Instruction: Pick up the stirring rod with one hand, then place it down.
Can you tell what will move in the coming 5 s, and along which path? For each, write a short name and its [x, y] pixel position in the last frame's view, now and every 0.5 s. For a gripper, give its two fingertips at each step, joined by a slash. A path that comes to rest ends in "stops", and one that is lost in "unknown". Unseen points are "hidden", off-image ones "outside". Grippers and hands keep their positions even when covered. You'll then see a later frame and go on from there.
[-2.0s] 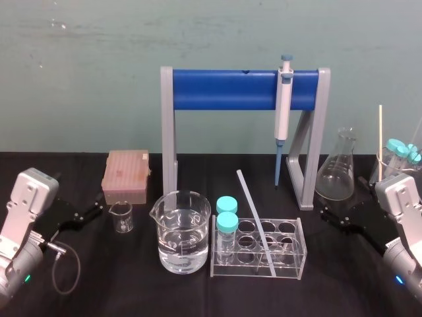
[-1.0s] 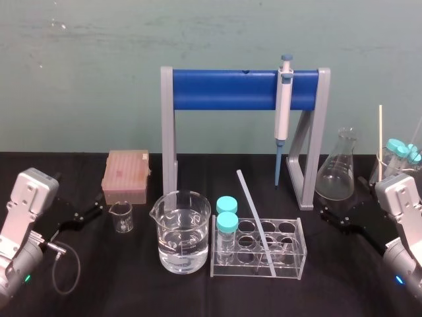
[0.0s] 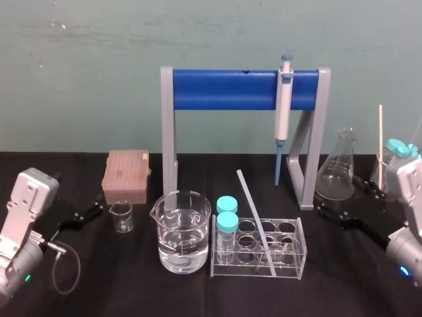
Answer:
white stirring rod: [256, 223] [256, 223] [256, 223] [256, 223] [256, 223] [256, 223] [256, 224] [259, 213] [269, 184] [296, 139] [305, 129]
robot's right gripper: [315, 196]/[350, 179] [274, 195]/[302, 178] [239, 202]/[264, 182] [221, 199]/[245, 179] [221, 200]/[244, 179] [226, 195]/[239, 183] [234, 191]/[237, 188] [236, 181]/[239, 179] [250, 156]/[253, 154] [290, 94]/[293, 92] [299, 91]/[302, 89]

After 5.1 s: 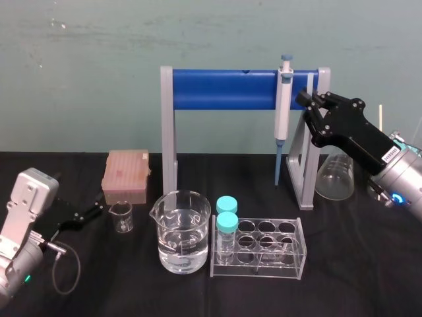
white stirring rod: [306, 129] [302, 132] [299, 134] [298, 135] [297, 136] [297, 136] [296, 136] [283, 158] [274, 186] [265, 195] [260, 214]
robot's right gripper: [298, 92]/[301, 90] [295, 95]/[298, 93] [292, 97]/[295, 95] [290, 97]/[293, 95] [290, 99]/[293, 97] [289, 99]/[292, 96] [287, 99]/[290, 97] [275, 117]/[278, 115] [263, 151]/[265, 149] [252, 161]/[254, 159] [246, 181]/[248, 179]

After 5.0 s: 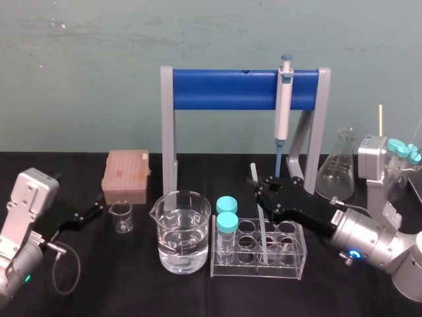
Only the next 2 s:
white stirring rod: [260, 214] [261, 221] [261, 220] [258, 222] [255, 225]
robot's right gripper: [246, 181]/[248, 179] [244, 188]/[246, 186] [244, 189]/[246, 186] [236, 193]/[249, 179] [252, 195]/[277, 174]

